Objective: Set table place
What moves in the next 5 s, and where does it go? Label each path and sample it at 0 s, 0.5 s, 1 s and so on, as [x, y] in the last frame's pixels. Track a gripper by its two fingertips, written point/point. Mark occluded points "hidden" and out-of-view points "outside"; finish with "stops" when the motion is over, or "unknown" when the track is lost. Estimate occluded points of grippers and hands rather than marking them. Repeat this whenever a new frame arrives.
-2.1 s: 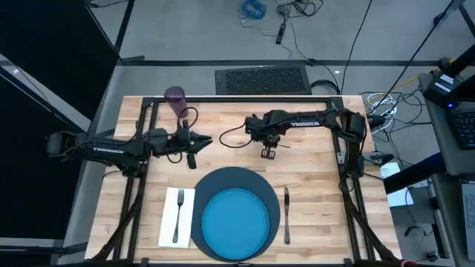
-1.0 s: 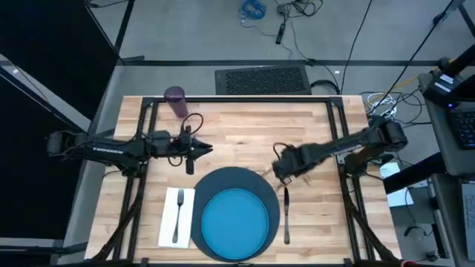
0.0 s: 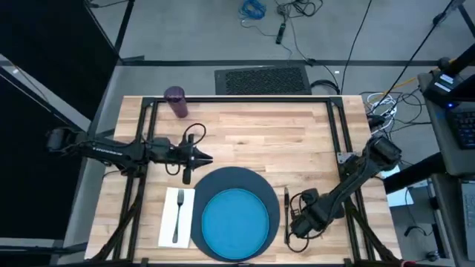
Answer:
left gripper: [213, 158]/[213, 161] [213, 158]/[213, 161] [213, 158]/[213, 161] [213, 158]/[213, 161] [213, 158]/[213, 161] [213, 158]/[213, 161] [205, 137]/[206, 140] [183, 112]/[185, 115] [177, 97]/[181, 105] [177, 91]/[181, 102] [177, 90]/[182, 102]
right gripper: [312, 217]/[315, 215] [308, 218]/[310, 217] [305, 218]/[311, 217] [300, 216]/[309, 213] [279, 201]/[289, 194] [256, 182]/[263, 172] [239, 126]/[244, 120] [224, 108]/[229, 103] [208, 94]/[214, 90] stops

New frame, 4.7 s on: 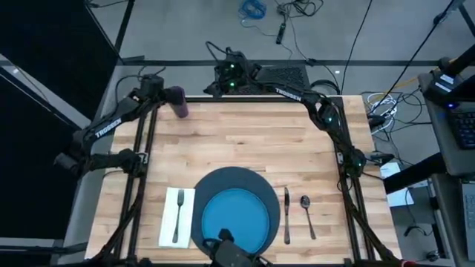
purple cup: [176, 102] [176, 102] [176, 102] [176, 102] [176, 102] [174, 101] [173, 100] [173, 100] [173, 99] [176, 101] [193, 115]
left gripper: [177, 90]/[181, 102] [178, 90]/[182, 102] [178, 91]/[181, 104] [178, 93]/[178, 106] [177, 93]/[173, 106] [178, 92]/[172, 105] [178, 91]/[172, 104] [177, 92]/[171, 104] [178, 92]/[171, 104] [180, 93]/[173, 106] [196, 106]/[189, 120]
right gripper: [203, 91]/[210, 88] [205, 93]/[212, 89] [206, 96]/[213, 91] [210, 99]/[216, 93] [210, 99]/[216, 93] [210, 99]/[216, 93] [210, 100]/[216, 94] [211, 103]/[217, 96] [213, 102]/[219, 96] [219, 100]/[224, 93] [235, 91]/[239, 82]

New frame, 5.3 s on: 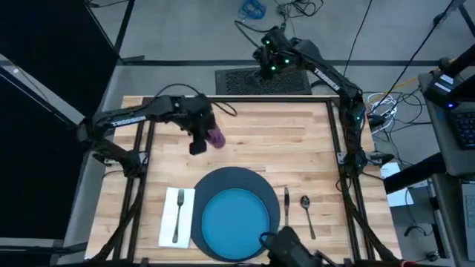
purple cup: [212, 133] [217, 141] [219, 145] [219, 146] [219, 146] [219, 146] [219, 146] [219, 146] [219, 146] [220, 146] [235, 147]
left gripper: [213, 123]/[206, 137] [219, 132]/[214, 147] [222, 136]/[217, 151] [222, 135]/[217, 153] [221, 131]/[215, 153] [207, 116]/[202, 137] [186, 102]/[189, 111] [180, 105]/[184, 113] [180, 111]/[185, 118] [183, 113]/[188, 119] [188, 116]/[192, 122]
right gripper: [251, 79]/[254, 70] [259, 80]/[260, 70] [262, 80]/[262, 70] [263, 81]/[263, 70] [264, 82]/[263, 72] [272, 93]/[266, 80] [252, 110]/[247, 98] [239, 122]/[235, 109] [231, 137]/[227, 123] [226, 144]/[224, 132] [239, 147]/[237, 136]

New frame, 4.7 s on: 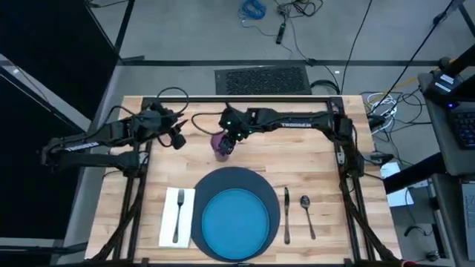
purple cup: [221, 146] [245, 148] [268, 150] [279, 158] [279, 164] stops
left gripper: [184, 113]/[189, 119] [190, 117]/[194, 123] [196, 121]/[199, 127] [201, 122]/[203, 127] [202, 122]/[205, 127] [202, 122]/[205, 127] [202, 122]/[205, 127] [202, 121]/[205, 126] [199, 118]/[202, 123] [192, 118]/[195, 124] [187, 128]/[189, 133]
right gripper: [225, 146]/[223, 135] [248, 148]/[247, 137] [271, 150]/[270, 138] [282, 157]/[280, 145] [281, 163]/[279, 152] [280, 165]/[278, 152] [279, 163]/[276, 147] [281, 156]/[277, 139] [295, 149]/[295, 136] [304, 175]/[303, 165] [297, 180]/[294, 171]

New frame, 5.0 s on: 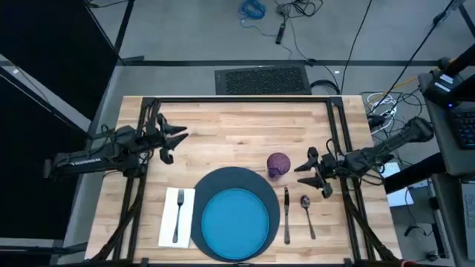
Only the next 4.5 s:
left gripper: [187, 128]/[189, 133] [189, 131]/[189, 136] [185, 131]/[186, 137] [181, 132]/[182, 138] [182, 135]/[183, 141] [186, 138]/[187, 144] stops
right gripper: [297, 180]/[294, 171] [292, 167]/[290, 158] [294, 168]/[292, 160] stops

